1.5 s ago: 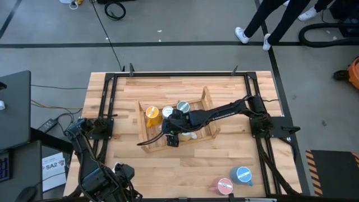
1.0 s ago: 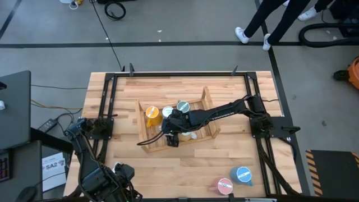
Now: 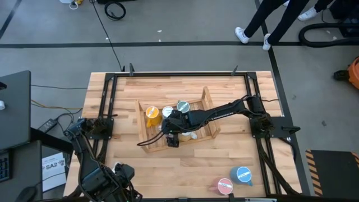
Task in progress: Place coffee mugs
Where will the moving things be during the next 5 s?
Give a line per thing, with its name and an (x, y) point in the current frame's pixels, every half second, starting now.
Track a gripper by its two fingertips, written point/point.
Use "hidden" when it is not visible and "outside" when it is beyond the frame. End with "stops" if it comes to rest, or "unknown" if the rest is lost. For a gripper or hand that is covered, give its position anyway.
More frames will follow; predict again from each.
robot's left gripper: (119, 190)/(131, 198) (118, 191)/(130, 199) (105, 187)/(116, 196) (104, 186)/(114, 195) (111, 180)/(122, 189) (116, 177)/(126, 186) (107, 170)/(117, 178) (109, 167)/(120, 174) (113, 169)/(123, 175) stops
robot's right gripper: (166, 138)/(168, 123) (166, 132)/(167, 117) (172, 137)/(172, 120) (173, 138)/(172, 122) stops

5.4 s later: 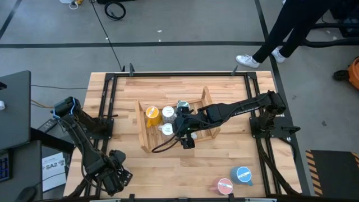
white textured mug: (120, 173) hidden hidden (120, 172) (122, 173) (124, 173) (129, 171) (133, 169) stops
robot's left gripper: (113, 171)/(123, 177) (111, 172)/(122, 178) (111, 171)/(121, 177) (108, 175)/(118, 182) (105, 178)/(114, 186) (108, 180)/(117, 187) (121, 175)/(131, 181) (123, 171)/(130, 181) (118, 157)/(119, 170) (122, 154)/(123, 167) (124, 153)/(125, 165)
robot's right gripper: (176, 139)/(173, 123) (176, 139)/(173, 123) (176, 140)/(173, 123) (176, 139)/(173, 123) (176, 139)/(173, 123) (176, 140)/(173, 123) (176, 140)/(174, 123) (176, 140)/(173, 123) (176, 140)/(173, 123) (181, 150)/(179, 134) (205, 181)/(201, 164)

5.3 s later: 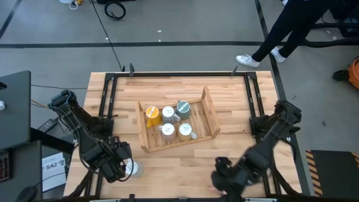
pink mug: (223, 186) (223, 186) (223, 186) (223, 186) (223, 186) (223, 186) (223, 186) (221, 184) (213, 176) (207, 166) (201, 157)
robot's right gripper: (220, 198)/(215, 179) (232, 201)/(225, 182) (232, 195)/(226, 176) (230, 196)/(223, 178) (228, 196)/(222, 179) (228, 196)/(222, 179) (228, 196)/(222, 179) (226, 194)/(220, 178) (212, 183)/(210, 167) (199, 166)/(200, 151) (197, 161)/(200, 147)

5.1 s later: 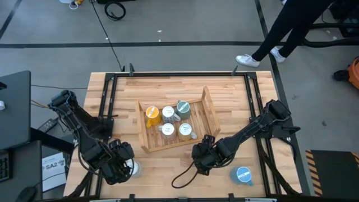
pink mug: (200, 155) (202, 148) (200, 138) (198, 115) (197, 106) stops
robot's right gripper: (197, 161)/(200, 147) (202, 156)/(205, 142) (202, 145)/(207, 131) (200, 118)/(208, 106) (198, 108)/(207, 98) (197, 112)/(206, 103) (197, 107)/(206, 99) (194, 107)/(204, 99) (195, 108)/(203, 98) (195, 110)/(202, 99) (193, 110)/(203, 102)

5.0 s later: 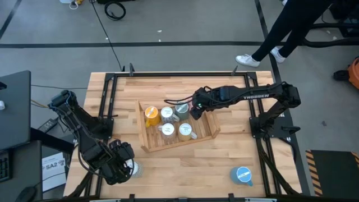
robot's left gripper: (128, 157)/(131, 169) (128, 157)/(131, 169) (128, 157)/(131, 169) (128, 157)/(131, 169) (128, 157)/(131, 169) (128, 157)/(131, 169) (128, 157)/(131, 169) (128, 157)/(131, 169) (138, 147)/(142, 158) (166, 124)/(169, 136) (170, 101)/(171, 113)
robot's right gripper: (193, 110)/(203, 102) (194, 111)/(203, 102) (194, 112)/(203, 102) (194, 114)/(200, 103) (194, 114)/(200, 103) (194, 113)/(200, 101) (194, 114)/(200, 103) stops

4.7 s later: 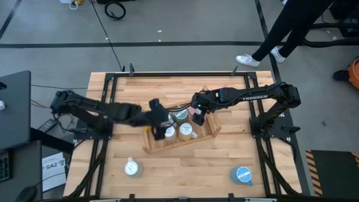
robot's left gripper: (169, 113)/(172, 125) (170, 96)/(170, 108) (183, 95)/(183, 105) (189, 101)/(187, 111) (190, 106)/(189, 114) (191, 106)/(190, 114) (191, 108)/(191, 111) (191, 107)/(191, 109) (191, 107)/(191, 108) (189, 105)/(189, 106) (186, 99)/(186, 100)

